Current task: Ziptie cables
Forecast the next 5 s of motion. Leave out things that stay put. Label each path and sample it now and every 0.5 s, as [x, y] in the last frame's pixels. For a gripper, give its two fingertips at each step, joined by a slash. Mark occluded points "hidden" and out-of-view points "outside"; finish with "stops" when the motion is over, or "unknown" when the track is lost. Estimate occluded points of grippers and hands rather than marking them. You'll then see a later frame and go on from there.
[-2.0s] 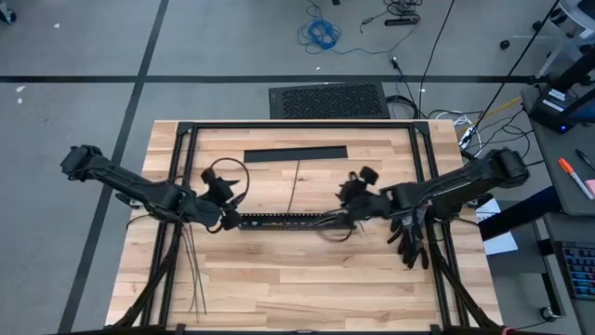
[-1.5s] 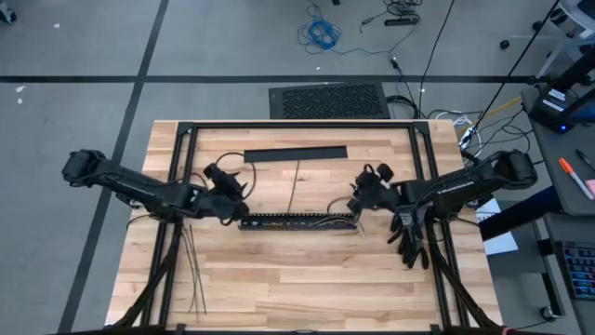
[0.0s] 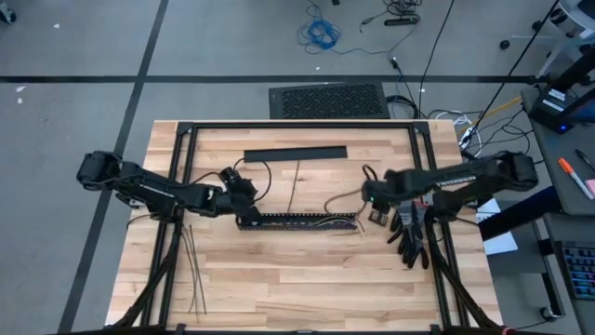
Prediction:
black duct cover strip: [296, 154] [296, 154] [296, 154] [296, 154] [296, 154] [296, 154] [296, 154] [304, 156] [314, 160] [324, 163] [340, 184]
black slotted cable duct: [297, 221] [292, 222] [284, 224] stops
black zip tie: [294, 187] [287, 188] [279, 189] stops
bundle of thin colored wires: [310, 222] [304, 223] [296, 225] stops
robot's left gripper: [252, 182]/[258, 191] [257, 180]/[262, 190] [256, 181]/[261, 191] [251, 183]/[255, 193] [239, 182]/[244, 193] [235, 183]/[240, 194] [235, 183]/[240, 194] [235, 183]/[240, 194] [235, 183]/[241, 194] [235, 183]/[240, 193] [240, 181]/[246, 192]
robot's right gripper: [375, 204]/[378, 198] [351, 216]/[352, 212] [345, 214]/[347, 209] [326, 180]/[327, 175] [312, 172]/[312, 168] [303, 160]/[304, 156] [316, 161]/[316, 157] [319, 162]/[319, 161] [327, 167]/[327, 167] [345, 167]/[345, 167] [357, 181]/[357, 180]

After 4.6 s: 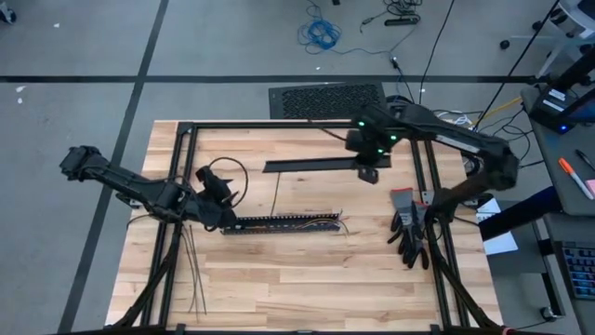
black duct cover strip: [326, 164] [344, 189] [354, 204] [354, 204] [354, 204] [354, 199] [356, 194] [342, 197] [332, 206] [327, 214] [326, 221]
robot's left gripper: [234, 181]/[239, 192] [240, 182]/[246, 192] [243, 184]/[249, 194] [244, 186]/[249, 196] [245, 186]/[250, 196] [245, 185]/[250, 196] [245, 185]/[250, 196] [244, 185]/[249, 195] [248, 190]/[252, 201] [257, 206]/[257, 220] [265, 213]/[265, 227]
robot's right gripper: [351, 168]/[351, 168] [356, 181]/[356, 181] [343, 168]/[343, 168] [359, 216]/[361, 207] [364, 215]/[366, 205] [367, 208]/[370, 200] [369, 202]/[369, 201] [359, 208]/[359, 208] [358, 214]/[358, 214] [355, 222]/[355, 222] [349, 227]/[349, 227]

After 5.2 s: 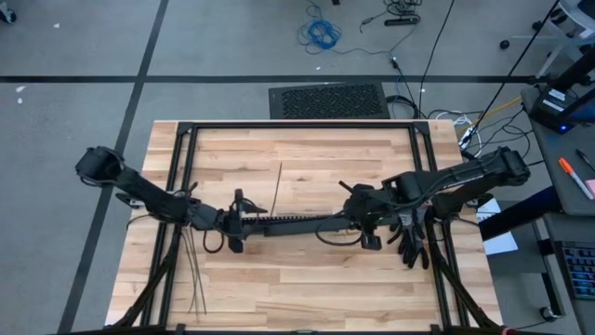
black duct cover strip: [326, 223] [331, 222] [325, 221] [323, 221] [322, 219] [322, 201] [321, 153] [319, 150] [326, 159] [334, 167] [332, 165]
robot's left gripper: [268, 214]/[267, 228] [267, 217]/[265, 230] [267, 224]/[265, 237] [271, 233]/[270, 236] [271, 230]/[271, 231] [272, 214]/[272, 215] [275, 185]/[275, 185] [275, 174]/[276, 174] [281, 183]/[281, 183] stops
robot's right gripper: [350, 228]/[350, 228] [354, 228]/[354, 228] [346, 224]/[346, 224] [343, 225]/[343, 225] [343, 227]/[343, 227] [331, 198]/[331, 192] [331, 197]/[328, 192] [331, 186]/[330, 177] [333, 181]/[331, 172] [333, 177]/[330, 168] [324, 183]/[322, 172]

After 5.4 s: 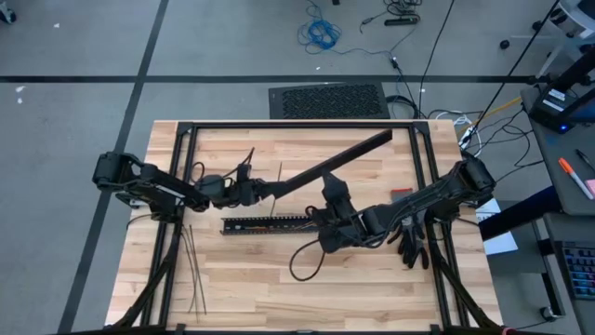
black duct cover strip: [332, 164] [333, 164] [334, 166] [336, 171] [337, 173] [336, 177] [336, 180] [341, 182] [360, 193] [370, 208] [362, 209]
robot's left gripper: [284, 185]/[284, 185] [283, 184]/[283, 185] [284, 193]/[284, 193] [284, 192]/[284, 193] [284, 193]/[284, 193] [285, 194]/[284, 194] [284, 193]/[284, 193] [278, 186]/[277, 193] [281, 203]/[281, 212] [283, 214]/[283, 222] [282, 217]/[281, 225]
robot's right gripper: [326, 178]/[323, 169] [319, 188]/[318, 173] [320, 180]/[319, 163] [320, 178]/[322, 162] [319, 180]/[320, 166] [320, 183]/[320, 173] [320, 183]/[320, 173] [324, 184]/[325, 173] [343, 199]/[344, 185] [356, 215]/[357, 201] [344, 215]/[344, 201]

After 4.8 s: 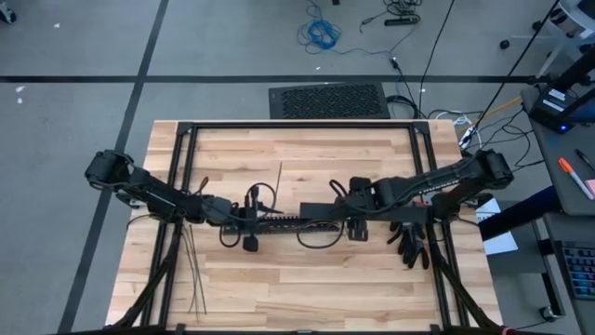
black duct cover strip: [364, 213] [358, 202] [354, 192] [360, 191] [366, 187] [377, 177] [376, 177] [373, 184] [370, 192] [368, 197] [368, 198]
black slotted cable duct: [281, 224] [281, 224] [281, 224] [281, 224] [281, 224] [281, 224] [278, 222] [269, 219] [261, 217] [254, 215] [254, 215]
black zip tie: [276, 190] [276, 190] [276, 190] [276, 190] [276, 190] [276, 189] [272, 188] [263, 186] [254, 184] [247, 182] [247, 182]
bundle of thin colored wires: [293, 225] [293, 225] [293, 225] [293, 225] [293, 225] [292, 224] [289, 221] [281, 218] [272, 216] [265, 214] [265, 214]
robot's left gripper: [283, 215]/[283, 223] [279, 219]/[278, 227] [277, 219]/[276, 226] [273, 216]/[273, 224] [288, 223]/[286, 235] [310, 212]/[310, 231] [302, 212]/[303, 228] [276, 213]/[278, 227] [274, 208]/[275, 222] stops
robot's right gripper: [347, 220]/[348, 206] [340, 208]/[340, 194] [337, 202]/[336, 188] [343, 199]/[343, 185] [349, 197]/[349, 184] [361, 184]/[361, 170] [360, 182]/[361, 168] [360, 189]/[360, 176] [355, 204]/[354, 191] stops

